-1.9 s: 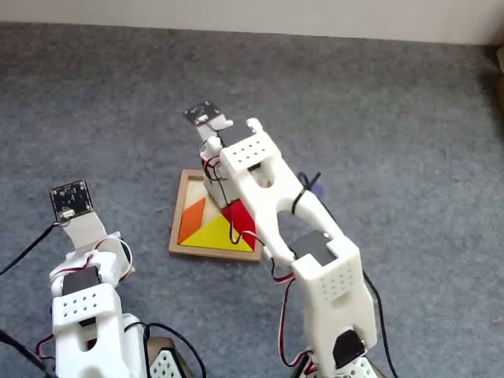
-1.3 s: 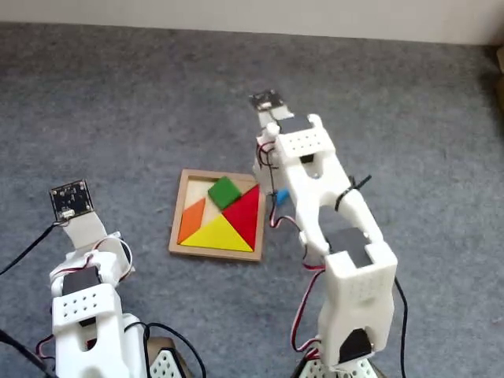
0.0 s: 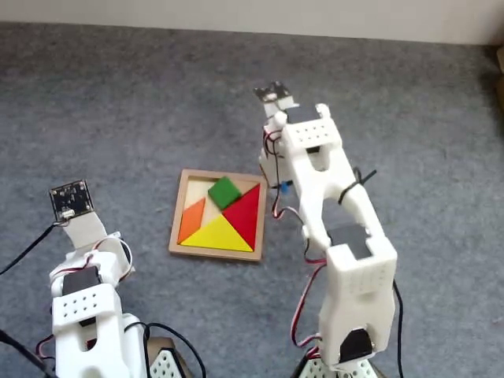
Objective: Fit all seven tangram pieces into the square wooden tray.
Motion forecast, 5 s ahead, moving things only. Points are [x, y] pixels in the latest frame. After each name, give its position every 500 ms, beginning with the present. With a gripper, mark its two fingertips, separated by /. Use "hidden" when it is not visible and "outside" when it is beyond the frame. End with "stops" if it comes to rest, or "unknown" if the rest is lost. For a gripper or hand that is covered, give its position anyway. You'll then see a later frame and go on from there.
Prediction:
small blue triangle: [283, 183] hidden hidden hidden [215, 211] hidden hidden [214, 210] [211, 211] stops
right gripper: [283, 185]/[280, 175] [232, 206]/[227, 197] [216, 215]/[210, 205] [212, 219]/[206, 209] [214, 217]/[208, 207] [212, 213]/[206, 204] [207, 213]/[201, 203] [225, 205]/[219, 193] [229, 205]/[224, 192] [227, 210]/[221, 197] [226, 210]/[219, 198]

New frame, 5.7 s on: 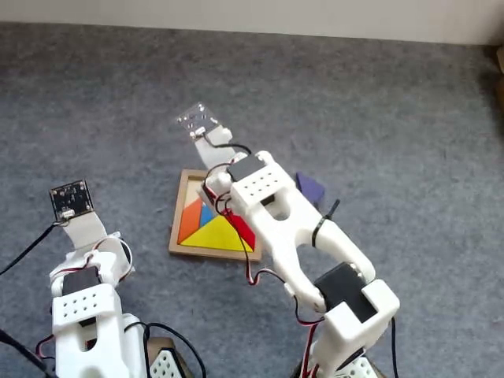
right gripper: [224, 211]/[217, 199] [219, 226]/[211, 214] [212, 213]/[205, 202] [213, 207]/[206, 197] [209, 213]/[203, 202] [211, 211]/[205, 201] [213, 209]/[207, 200] [211, 209]/[206, 199] [208, 209]/[202, 200] stops

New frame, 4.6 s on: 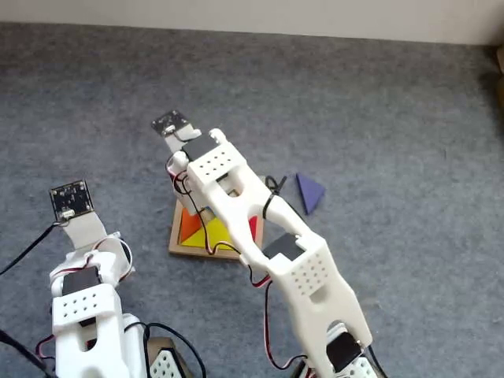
small blue triangle: hidden [211, 205] [213, 206] [213, 211] [209, 224] [205, 227] [201, 230] [196, 233] [204, 227] [207, 218] [214, 209]
right gripper: [203, 209]/[198, 200] [204, 209]/[198, 200] [206, 210]/[201, 200] [208, 211]/[202, 201] [202, 225]/[194, 216] [197, 228]/[189, 219] [192, 230]/[184, 222] [187, 233]/[179, 224] [195, 227]/[188, 217] [198, 217]/[194, 206] [203, 206]/[201, 194]

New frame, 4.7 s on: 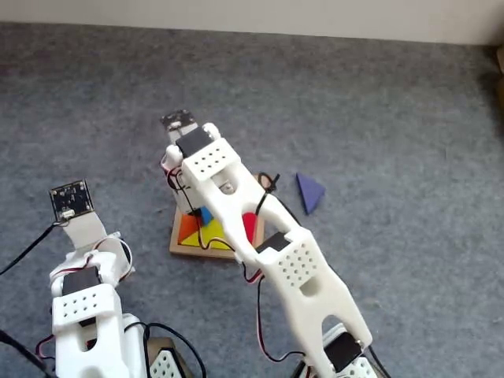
square wooden tray: [218, 215] [228, 210] [239, 211] [243, 211] stops
small blue triangle: [207, 213] [218, 208] [229, 209] [232, 204] [232, 207] [232, 208] [231, 209] [231, 212] stops
large yellow triangle: [218, 236] [229, 231] [240, 232] [243, 232] [243, 232] [243, 232] [243, 232] [243, 235] stops
large red triangle: [245, 216] [255, 210] [265, 210] stops
orange parallelogram: [191, 220] [201, 217] [212, 218] [215, 218] [215, 218] [215, 218] [215, 218] [214, 221] stops
right gripper: [198, 213]/[195, 201] [205, 203]/[204, 192] [212, 200]/[211, 190] [226, 187]/[224, 178] [232, 195]/[228, 185] [231, 180]/[227, 171] [229, 166]/[226, 158] [234, 174]/[231, 166] [243, 185]/[239, 177] [226, 173]/[223, 165] [221, 184]/[218, 177]

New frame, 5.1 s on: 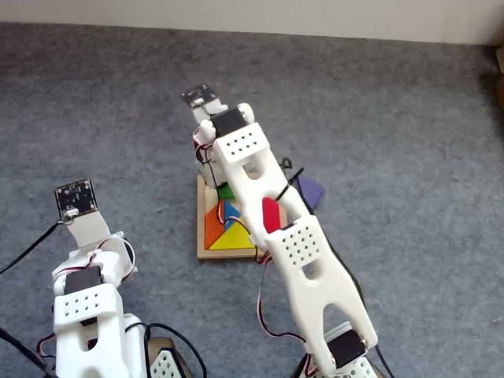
green square piece: [228, 187] [243, 184] [243, 194] stops
purple triangle: [310, 192] [310, 192] [310, 192] [310, 192] [310, 192] [310, 192] [310, 194] [310, 196] [313, 196] [313, 192] [284, 179]
right gripper: [220, 187]/[217, 179] [234, 182]/[230, 174] [243, 195]/[239, 187] [274, 177]/[270, 168] [304, 158]/[302, 148] [318, 177]/[317, 159] [313, 191]/[311, 170] [307, 205]/[305, 181] [309, 198]/[308, 185] [310, 194]/[308, 183] [285, 186]/[277, 177]

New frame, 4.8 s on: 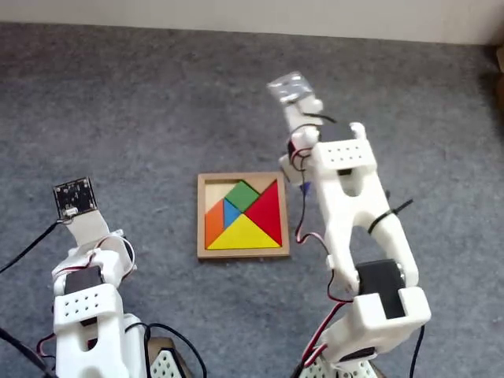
purple triangle: [307, 176] [250, 188] [237, 202] stops
left gripper: [114, 277]/[110, 271] [114, 277]/[110, 271] [114, 277]/[110, 271] [114, 277]/[110, 271] [114, 277]/[110, 271] [114, 277]/[110, 271] [110, 272]/[107, 265] [103, 262]/[103, 255] [118, 242]/[121, 235] [170, 222]/[175, 213] [208, 210]/[214, 198]
right gripper: [304, 183]/[299, 172] [257, 195]/[245, 191] [249, 209]/[235, 207] [256, 216]/[239, 206] [291, 244]/[281, 228] [318, 277]/[314, 264] [324, 290]/[322, 281] [324, 294]/[322, 286] stops

